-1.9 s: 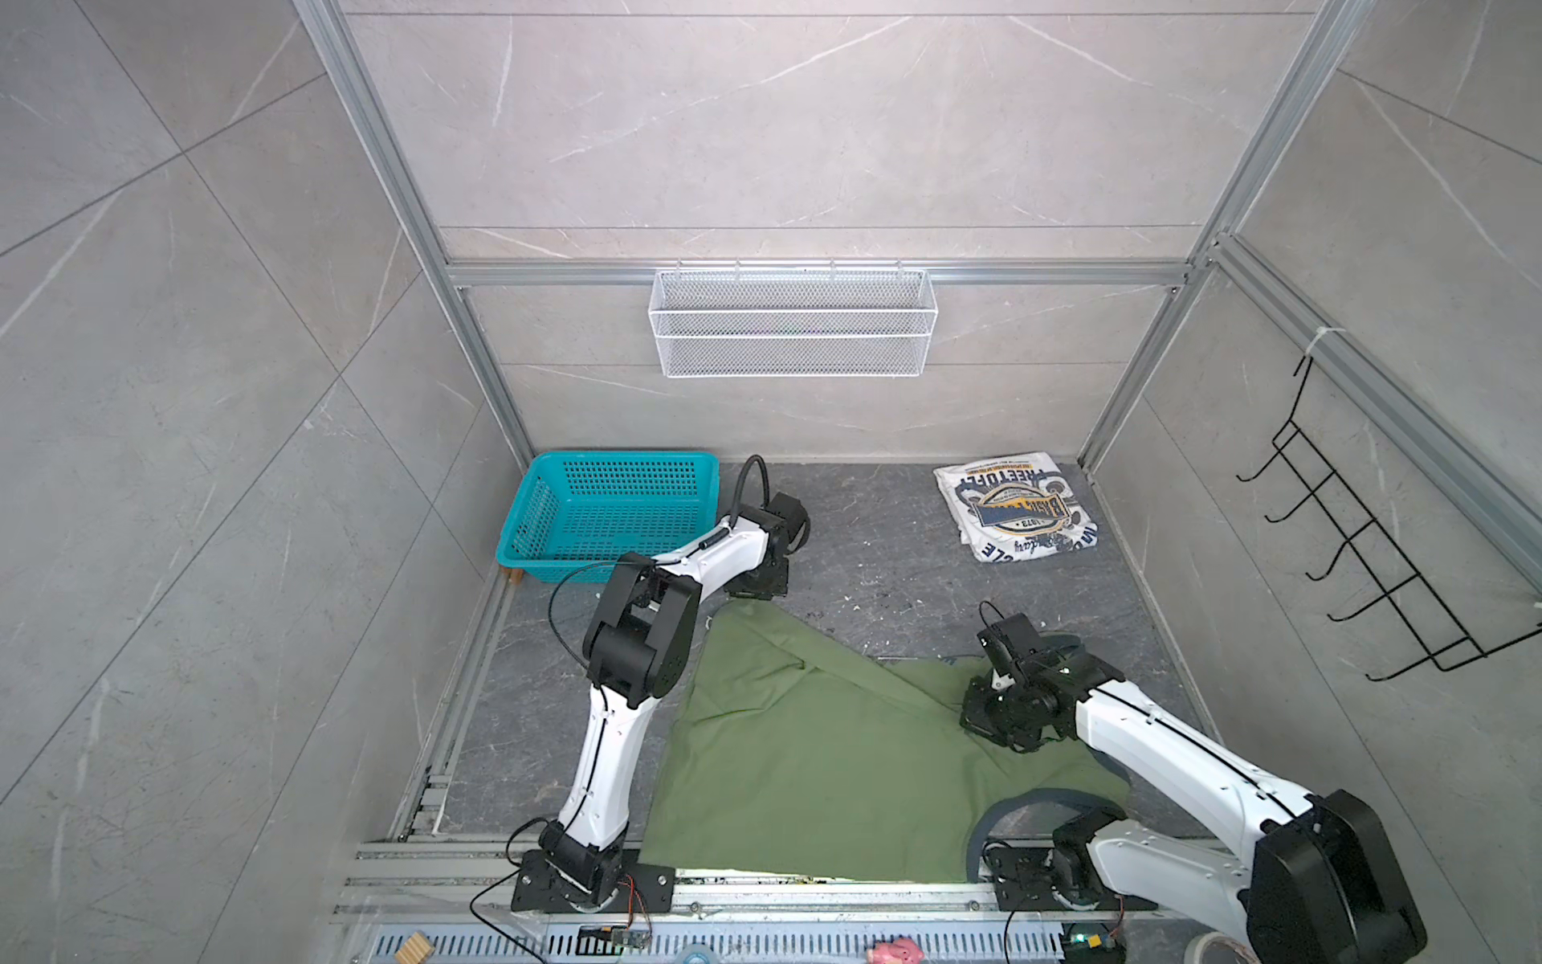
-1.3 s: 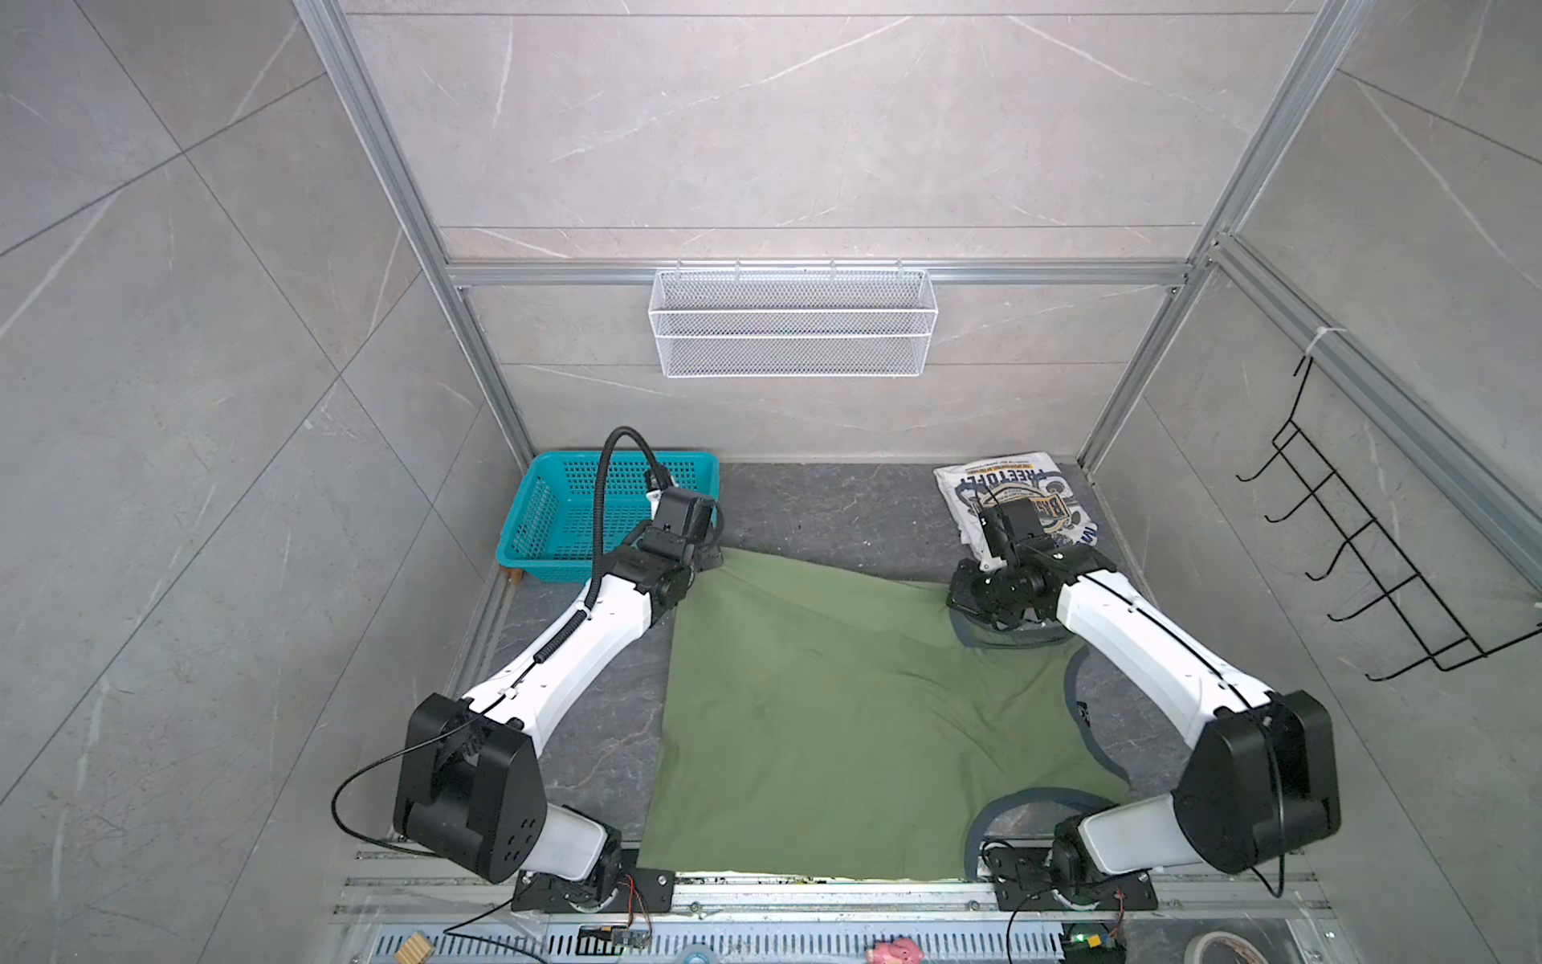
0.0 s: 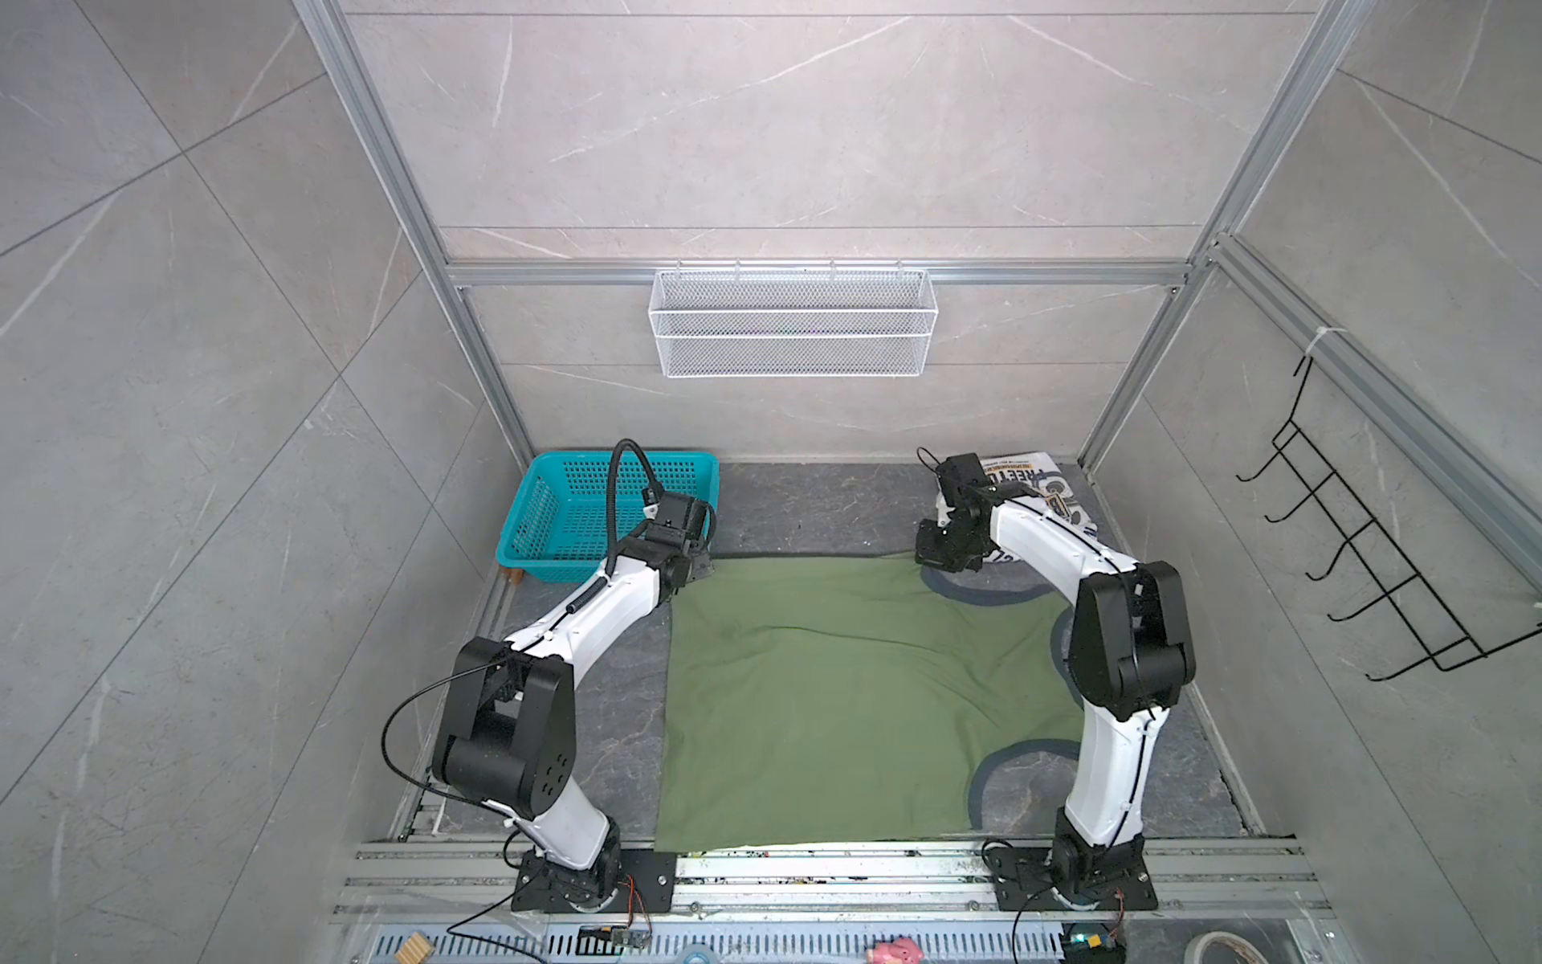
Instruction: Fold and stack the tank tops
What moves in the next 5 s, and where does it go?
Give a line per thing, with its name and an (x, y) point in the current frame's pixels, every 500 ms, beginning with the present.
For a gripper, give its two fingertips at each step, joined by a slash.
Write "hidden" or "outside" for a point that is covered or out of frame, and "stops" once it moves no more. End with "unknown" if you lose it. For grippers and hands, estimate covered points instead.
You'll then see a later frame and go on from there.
green tank top: (853, 701) (854, 715) (855, 723) (855, 723) (855, 723) (855, 724) (855, 725) (855, 728) stops
robot's left gripper: (678, 562)/(678, 562) (668, 606)/(668, 605) (665, 677)/(682, 668) (662, 664)/(688, 651) (669, 674)/(683, 667) (678, 663)/(679, 663) (662, 635)/(663, 635) (656, 690)/(656, 690) (659, 611)/(659, 611) (657, 710)/(657, 710) (656, 689)/(657, 689)
robot's right gripper: (928, 562)/(929, 563) (935, 613)/(937, 613) (938, 674)/(962, 682) (934, 655)/(958, 664) (931, 660)/(951, 668) (936, 663)/(941, 665) (948, 645)/(950, 646) (948, 694)/(950, 695) (942, 624)/(945, 625) (945, 709)/(949, 711) (946, 687)/(952, 690)

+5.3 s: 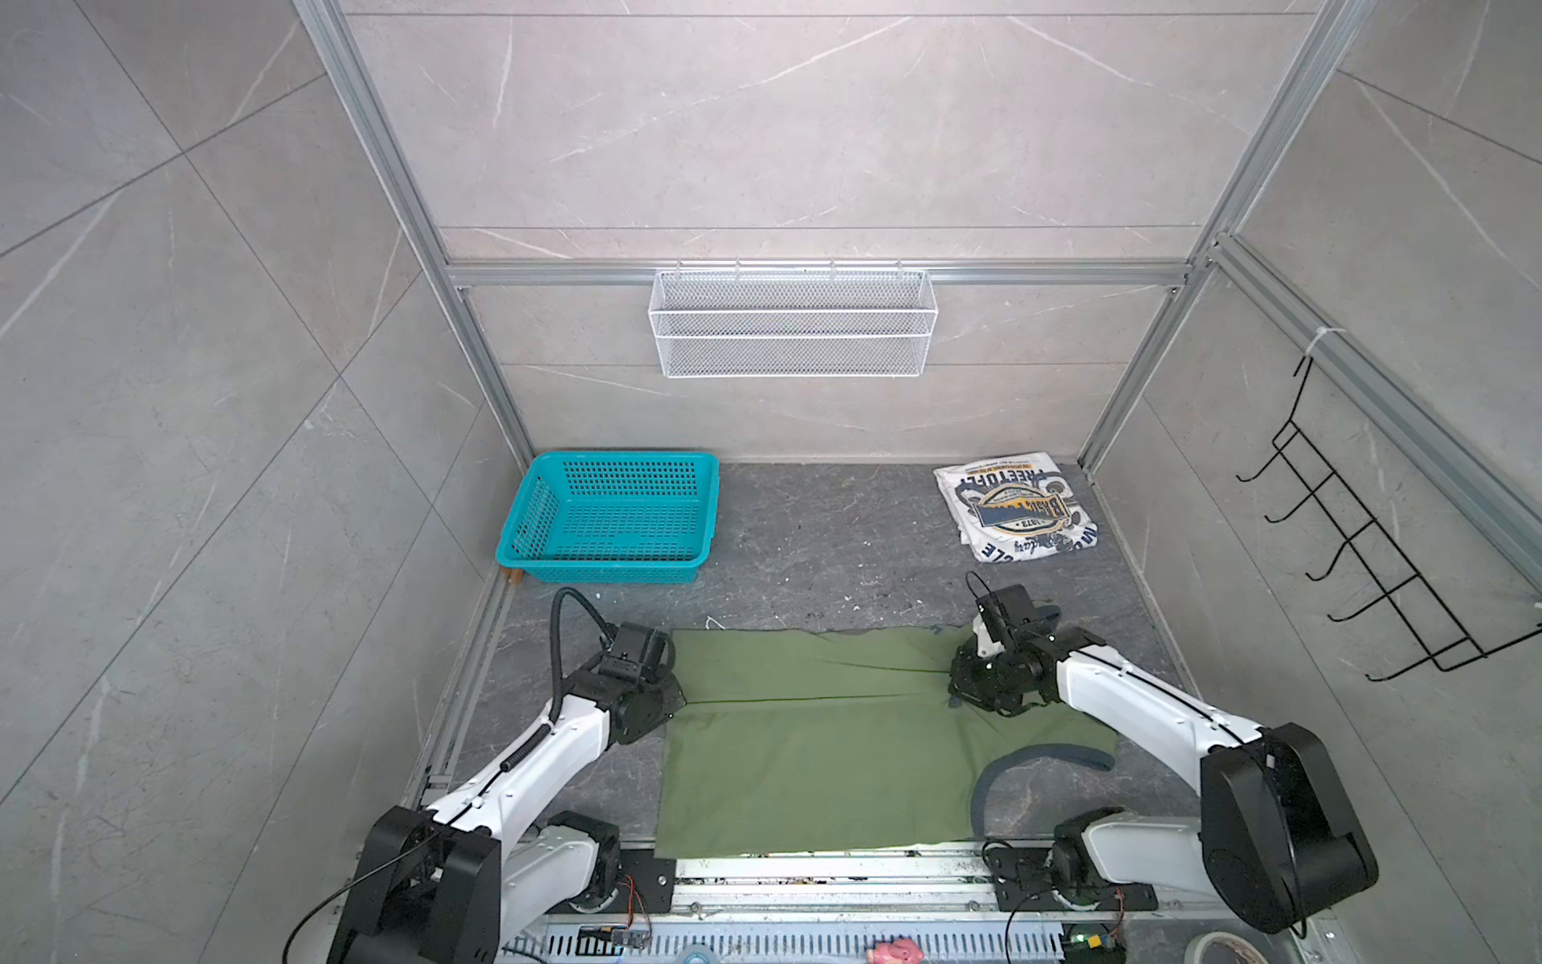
robot's left gripper: (662, 706)/(662, 705) (668, 676)/(669, 676) (667, 618)/(667, 617) (662, 690)/(662, 690) (637, 678)/(666, 661) (722, 642)/(751, 632) (724, 649)/(752, 639) (705, 646)/(735, 632) (695, 648)/(724, 631) (693, 651)/(730, 633) (673, 662)/(719, 644)
robot's right gripper: (950, 689)/(956, 692) (946, 667)/(952, 670) (942, 613)/(949, 615) (953, 679)/(960, 682) (958, 657)/(991, 672) (1012, 587)/(1041, 605) (1019, 584)/(1044, 601) (1040, 587)/(1043, 590) (1049, 632)/(1054, 637) (1044, 606)/(1061, 628) (991, 602)/(1028, 627)

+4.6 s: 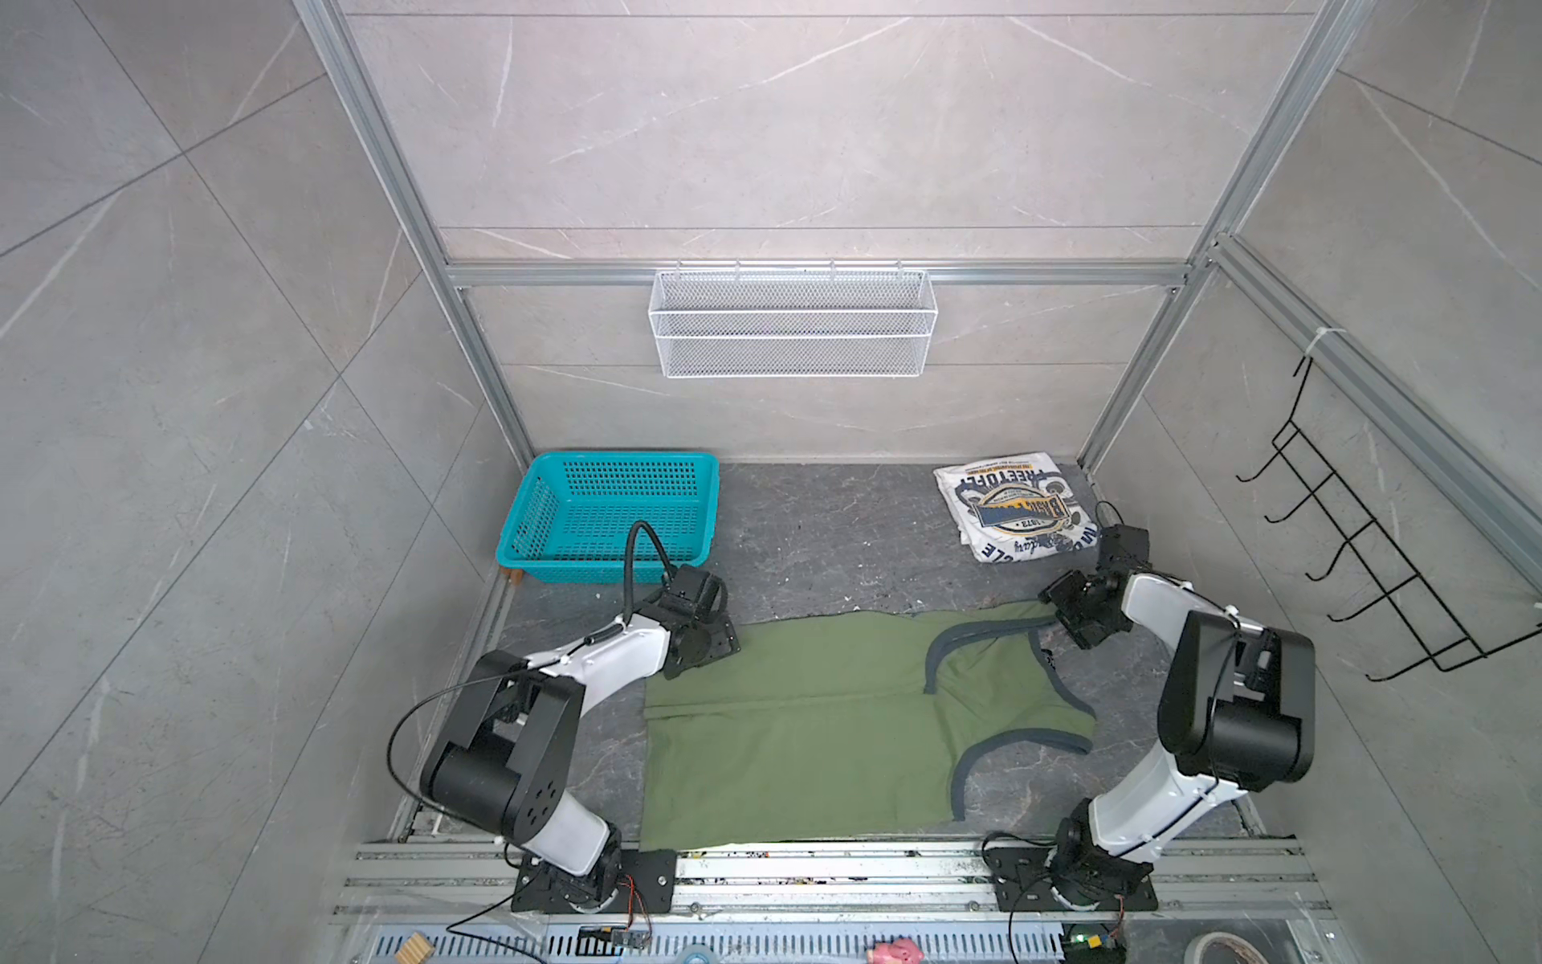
green tank top: (851, 721) (851, 721) (858, 699) (872, 667) (884, 663) (891, 660) (891, 660) (891, 660) (891, 660) (896, 646) (899, 635)
robot's left gripper: (687, 658)/(727, 640) (678, 673)/(722, 658) (703, 668)/(744, 655) (749, 620)/(788, 609) (721, 632)/(769, 621) (673, 753)/(709, 738) (687, 767)/(714, 755) (699, 762)/(712, 756) (709, 747)/(709, 747) (708, 680)/(708, 679) (707, 646)/(707, 646)
robot's right gripper: (1043, 600)/(1067, 629) (948, 620)/(986, 640) (889, 638)/(923, 649) (926, 597)/(954, 616) (953, 631)/(987, 650) (988, 733)/(1018, 754) (979, 743)/(1005, 760) (982, 742)/(989, 747) (990, 737)/(994, 740) (975, 677)/(978, 678) (971, 652)/(975, 653)

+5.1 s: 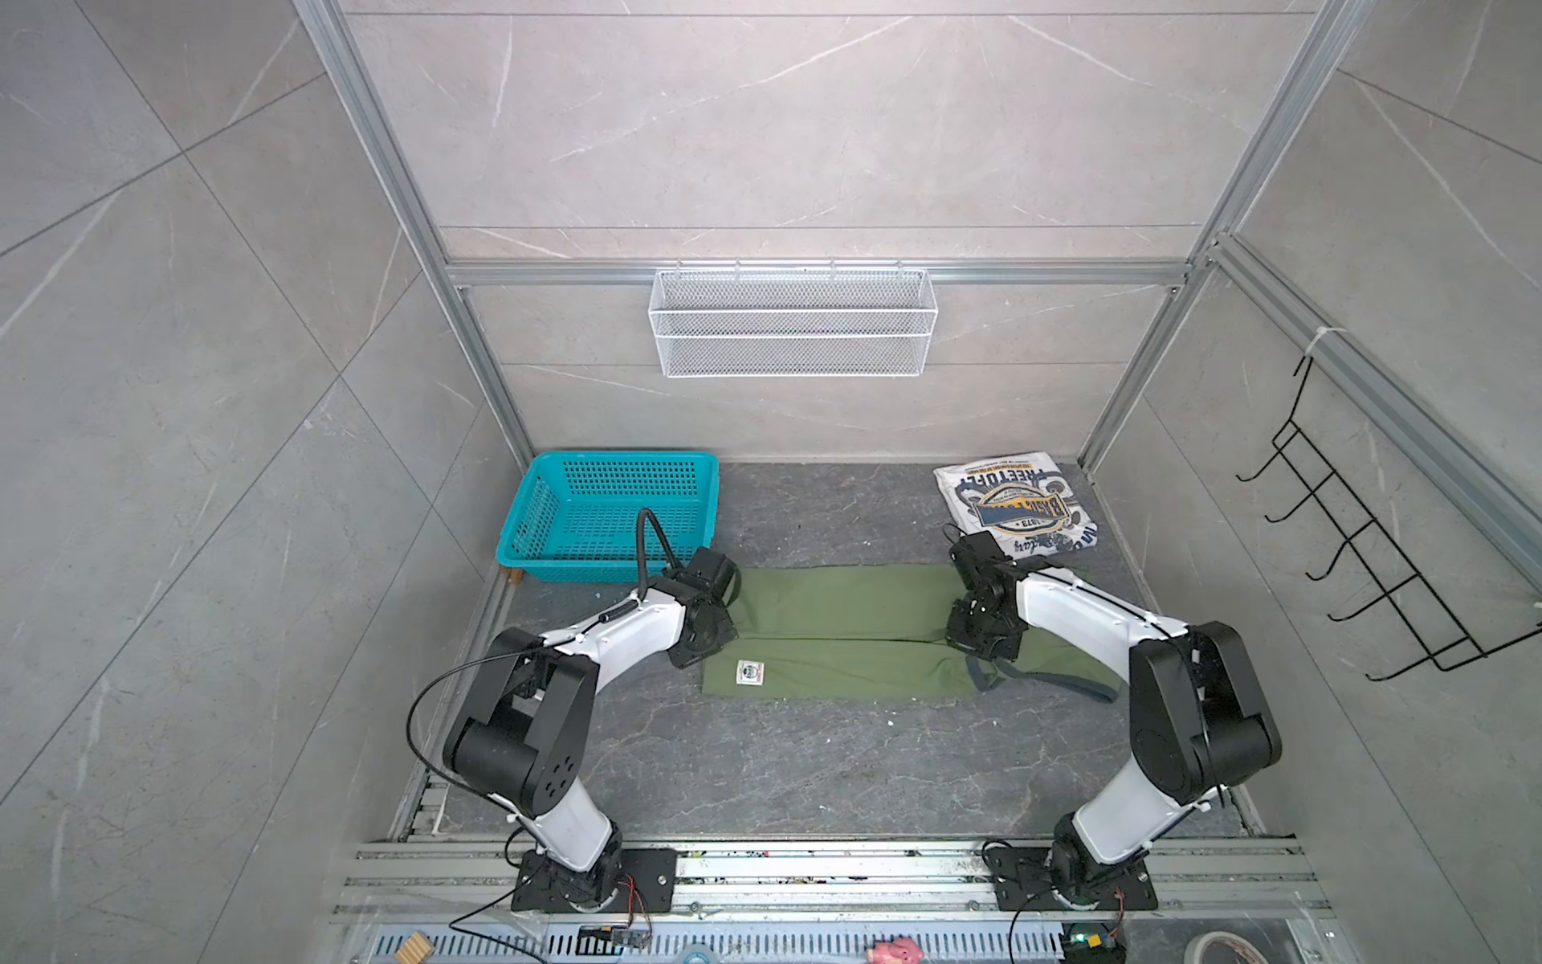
robot's left gripper: (707, 645)/(708, 645) (681, 643)/(703, 633) (731, 639)/(752, 633) (718, 641)/(735, 636) (706, 637)/(728, 629) (760, 613)/(792, 608) (749, 632)/(779, 627) stops
robot's right gripper: (968, 649)/(973, 651) (970, 626)/(999, 637) (951, 653)/(976, 660) (951, 628)/(954, 629) (947, 619)/(958, 622) (1019, 605)/(1047, 623) (1077, 671)/(1099, 698) (1065, 677)/(1075, 690) (1078, 656)/(1078, 657) (1079, 629)/(1079, 630) (1083, 611)/(1103, 632)

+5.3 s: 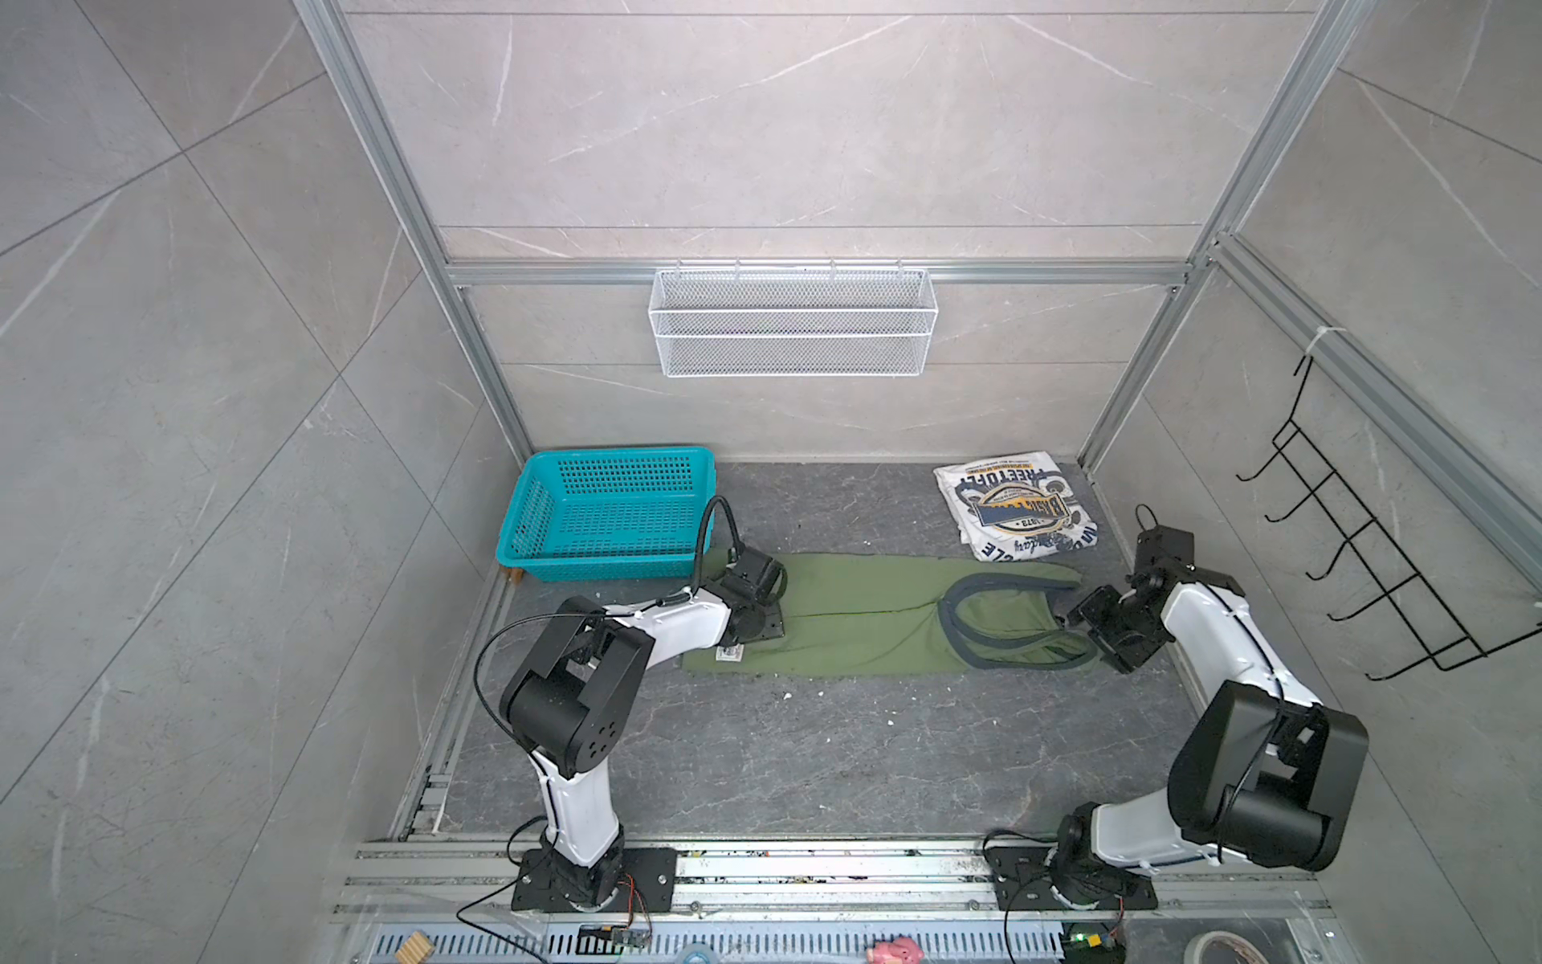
green tank top: (884, 615) (884, 615) (884, 615) (884, 615) (881, 624) (877, 641) (858, 670) (839, 683) (805, 709) (803, 688) (792, 688)
robot's left gripper: (746, 631)/(775, 624) (746, 631)/(775, 624) (745, 633)/(774, 625) (745, 633)/(774, 626) (742, 637)/(771, 629) (739, 685)/(770, 679) (722, 679)/(760, 675) (712, 714)/(747, 714) (710, 787)/(748, 788) (716, 792)/(755, 791) (738, 739)/(782, 733)
robot's right gripper: (1072, 626)/(1102, 657) (1052, 656)/(1071, 676) (1066, 649)/(1069, 652) (1062, 628)/(1076, 642) (1067, 624)/(1096, 646) (1037, 606)/(1081, 628) (973, 640)/(1012, 658) (916, 621)/(954, 630) (845, 603)/(883, 605) (847, 551)/(882, 554) (852, 536)/(894, 540)

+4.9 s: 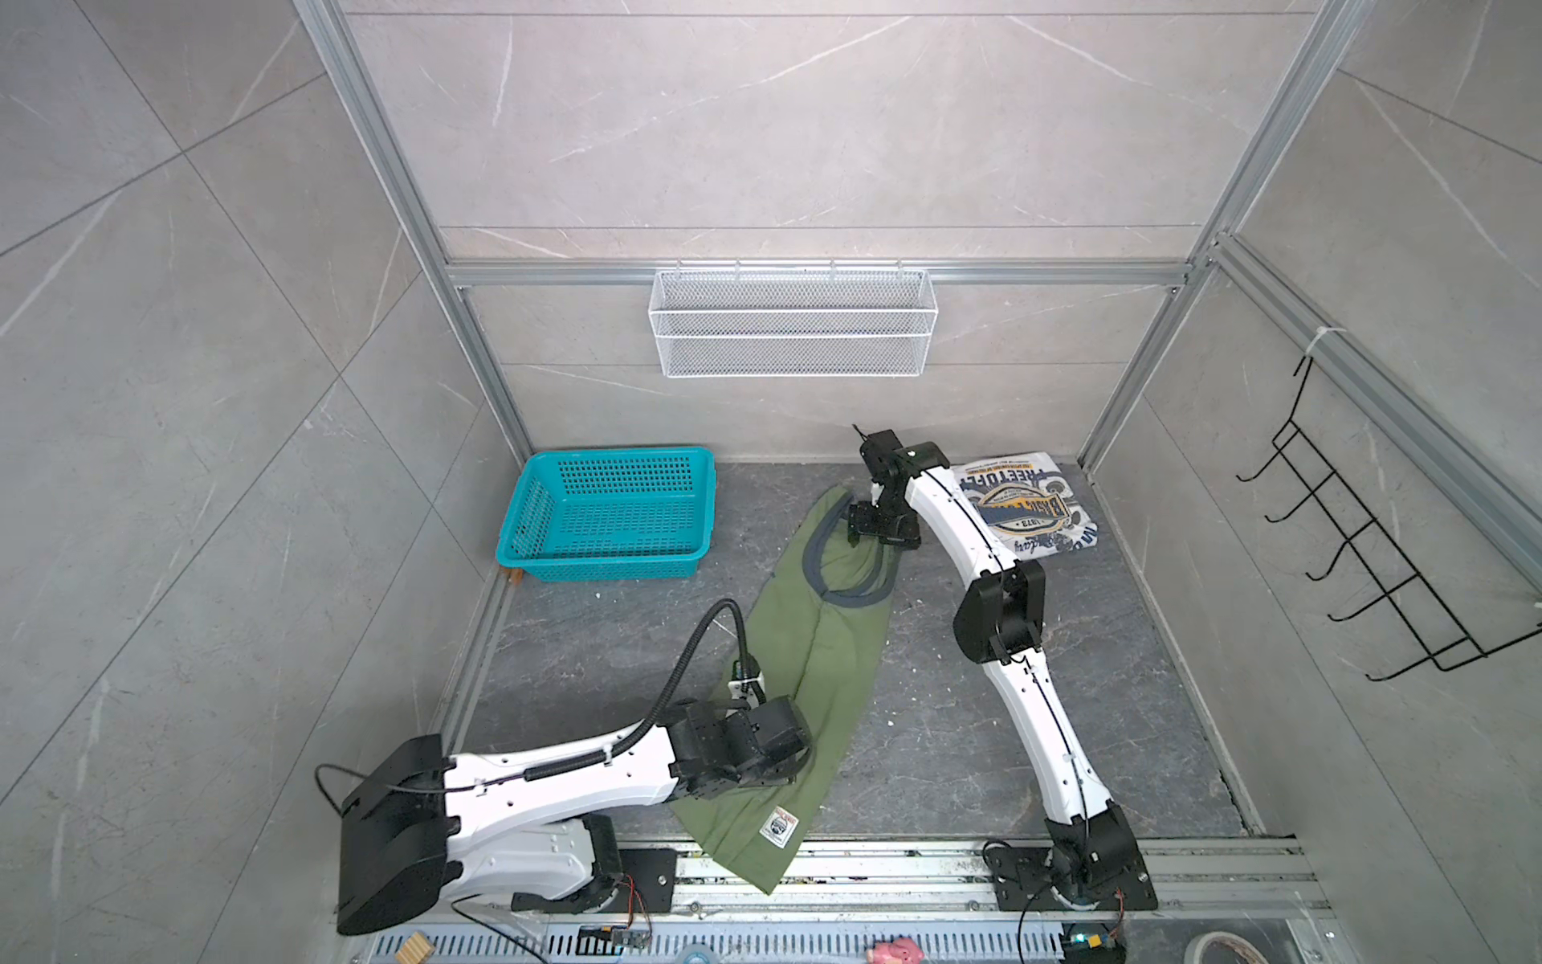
green tank top: (795, 687) (784, 693) (786, 688) (810, 649) (826, 636) (826, 636) (826, 636) (827, 618) (829, 587) (827, 570) (826, 564)
robot's left gripper: (744, 758)/(788, 753) (691, 750)/(733, 742) (696, 768)/(735, 760) (752, 736)/(789, 727) (753, 743)/(794, 734) (719, 792)/(755, 784) (748, 793)/(773, 786) (774, 795)/(778, 794) (788, 682)/(789, 681) (782, 594)/(783, 593) (772, 589)/(792, 580)
robot's right gripper: (853, 544)/(893, 548) (836, 616)/(881, 615) (815, 626)/(855, 626) (831, 567)/(868, 568) (865, 575)/(910, 575) (910, 708)/(949, 719) (887, 763)/(910, 773) (904, 787)/(906, 788) (903, 671)/(904, 672) (883, 587)/(884, 587) (863, 566)/(884, 576)

